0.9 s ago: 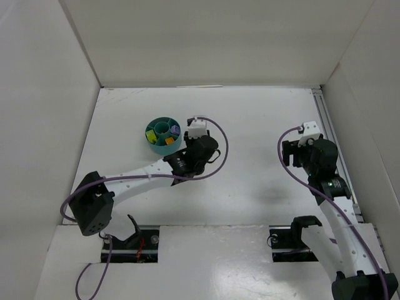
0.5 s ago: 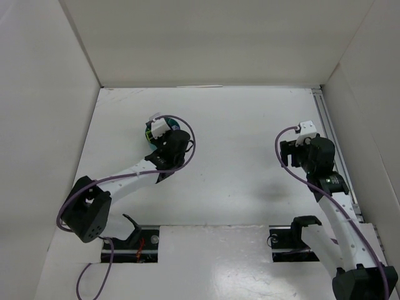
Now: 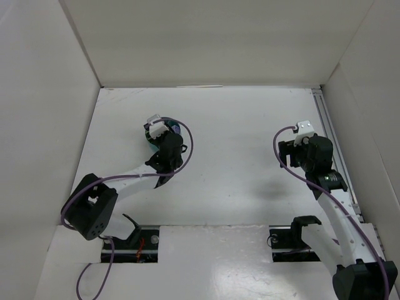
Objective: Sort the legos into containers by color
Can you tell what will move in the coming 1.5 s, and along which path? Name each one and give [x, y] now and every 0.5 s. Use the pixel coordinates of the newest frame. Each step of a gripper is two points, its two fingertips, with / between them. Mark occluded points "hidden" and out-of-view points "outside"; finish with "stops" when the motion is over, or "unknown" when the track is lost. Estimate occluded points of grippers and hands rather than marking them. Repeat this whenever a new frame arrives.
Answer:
robot's left gripper: [160, 129]/[165, 126] [156, 136]/[162, 133] [156, 136]/[162, 132] [151, 138]/[166, 128]

